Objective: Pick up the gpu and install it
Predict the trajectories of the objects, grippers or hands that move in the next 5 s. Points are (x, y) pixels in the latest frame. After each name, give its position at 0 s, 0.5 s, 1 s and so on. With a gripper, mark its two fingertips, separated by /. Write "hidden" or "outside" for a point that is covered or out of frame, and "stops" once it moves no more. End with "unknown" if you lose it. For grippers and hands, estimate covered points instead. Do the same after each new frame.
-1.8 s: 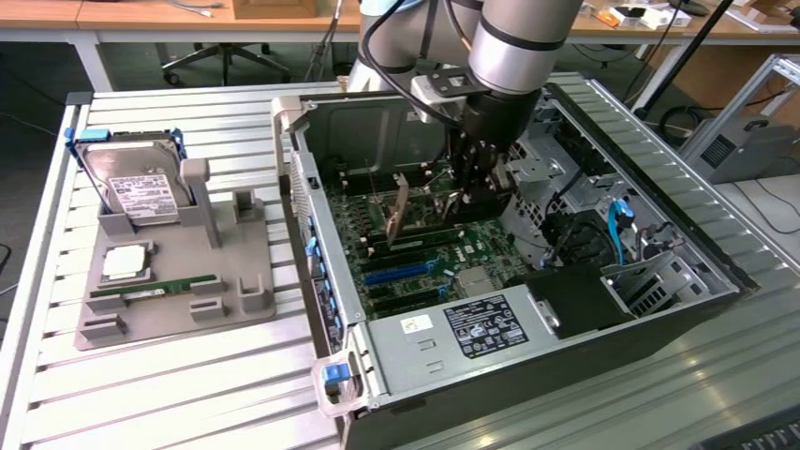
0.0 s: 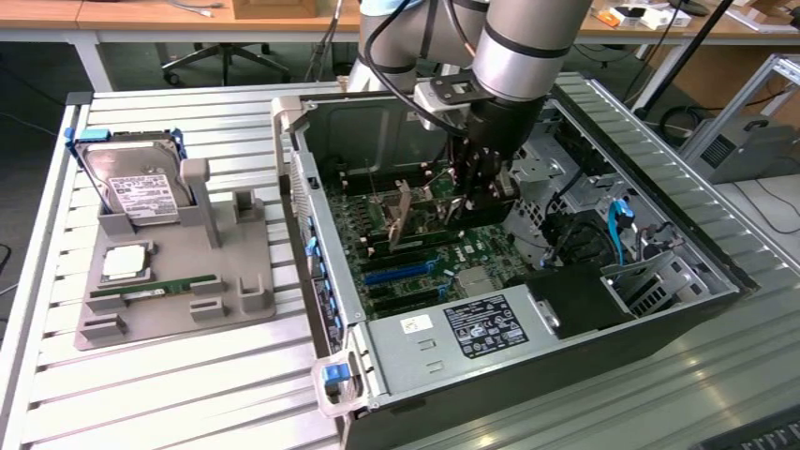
graphics card with metal bracket: (451, 212) (452, 215) (453, 218) (454, 220) (455, 222) (455, 223) (456, 225) (458, 226) stops
gripper: (481, 198)/(486, 207) (482, 200)/(487, 209) (483, 201)/(488, 210) (484, 203)/(489, 212) (485, 205)/(490, 214) (485, 206)/(491, 216) (486, 208)/(492, 217) (487, 210)/(493, 219) stops

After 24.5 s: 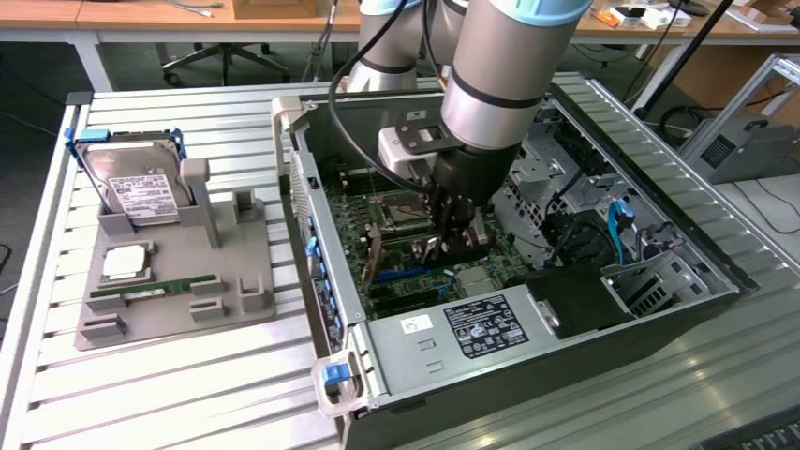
graphics card with metal bracket: (424, 250) (424, 251) (423, 251) (422, 251) (421, 251) (419, 249) (417, 247) (414, 244) (412, 244) stops
gripper: (460, 233)/(465, 244) (459, 234)/(464, 245) (459, 235)/(464, 246) (458, 237)/(463, 247) (457, 236)/(462, 246) (454, 233)/(459, 243) (452, 230)/(457, 240) (449, 228)/(454, 238) (447, 229)/(451, 239) stops

